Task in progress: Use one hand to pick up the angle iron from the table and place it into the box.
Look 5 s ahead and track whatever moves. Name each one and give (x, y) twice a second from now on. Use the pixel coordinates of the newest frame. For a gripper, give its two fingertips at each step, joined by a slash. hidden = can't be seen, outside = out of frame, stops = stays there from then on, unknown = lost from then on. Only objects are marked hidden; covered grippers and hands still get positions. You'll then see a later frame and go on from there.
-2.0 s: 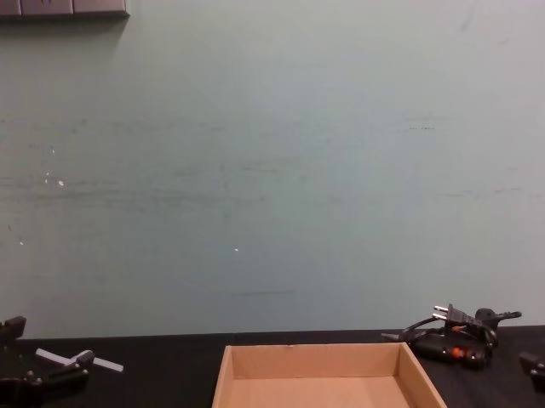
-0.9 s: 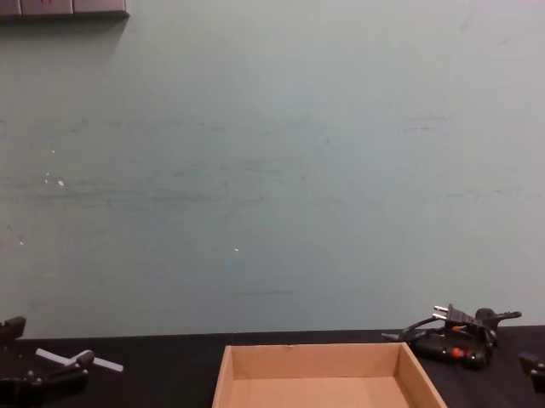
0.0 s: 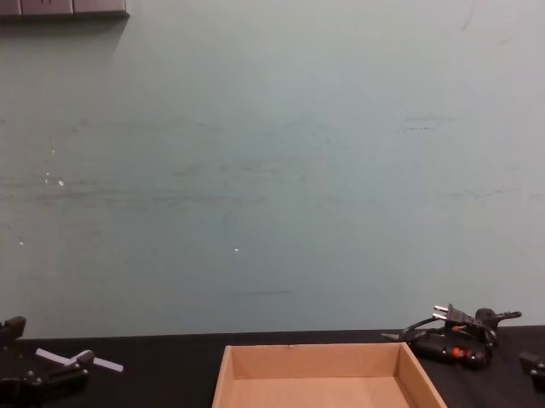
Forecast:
right gripper: (525, 360)/(543, 325) (519, 346)/(543, 312) (530, 347)/(543, 313) outside outside outside outside outside outside outside outside

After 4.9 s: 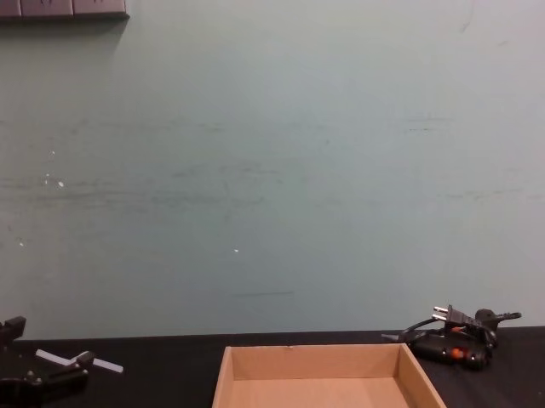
silver angle bracket: hidden hidden hidden (515, 370) (438, 352) (375, 344) (362, 351) (343, 366) (313, 384) stops
right gripper: outside outside outside (483, 365)/(502, 335) (387, 332)/(412, 311) (331, 325)/(356, 308) (318, 331)/(345, 313) (313, 339)/(348, 315) (308, 343)/(357, 309) (326, 341)/(379, 306) (414, 372)/(465, 330)

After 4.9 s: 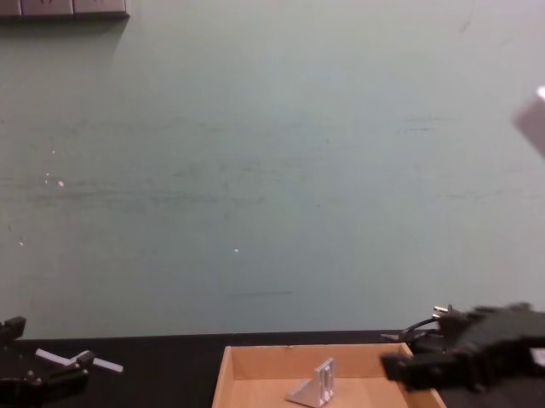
silver angle bracket: hidden hidden hidden hidden hidden hidden hidden hidden hidden (439, 364) (392, 363)
right gripper: (386, 366)/(445, 325) (526, 394)/(543, 353) outside outside outside outside outside outside (441, 382)/(473, 356) (393, 340)/(423, 321) (352, 341)/(381, 323)

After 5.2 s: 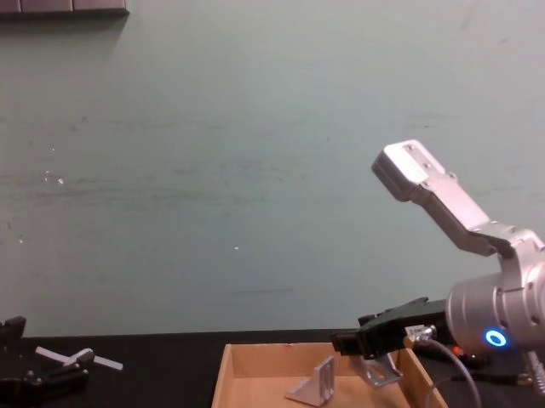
silver angle bracket: (374, 363) (372, 366) (359, 378) stops
right gripper: (336, 342)/(364, 324) (335, 347)/(362, 328) (328, 349)/(368, 324) (323, 351)/(375, 320) (342, 362)/(397, 326) (375, 400)/(434, 361) (443, 406)/(498, 401) outside outside outside outside

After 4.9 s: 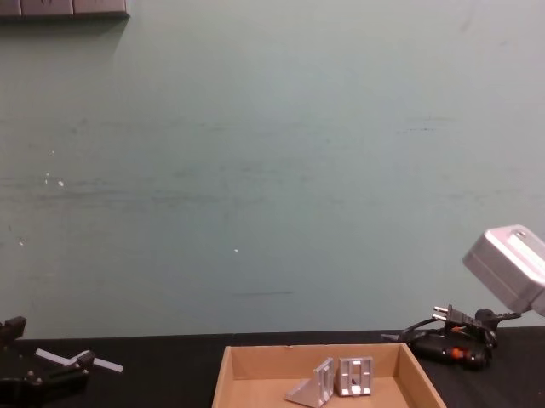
silver angle bracket: hidden hidden hidden hidden (361, 369) (339, 346) (332, 354) (324, 362) (326, 374) (334, 389) (342, 404)
right gripper: outside outside outside outside (314, 344)/(347, 328) (299, 324)/(327, 313) (293, 332)/(320, 321) (288, 341)/(313, 330) (283, 346)/(313, 332) (279, 348)/(319, 330) (274, 350)/(324, 328)

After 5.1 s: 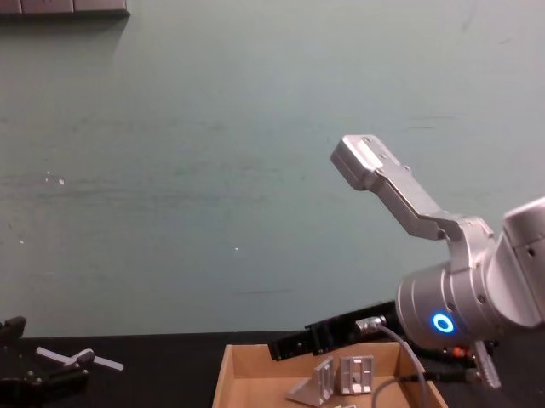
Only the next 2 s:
right gripper: (273, 350)/(325, 328) (308, 349)/(369, 320) (357, 352)/(423, 305) (379, 349)/(451, 303) (378, 349)/(450, 305)

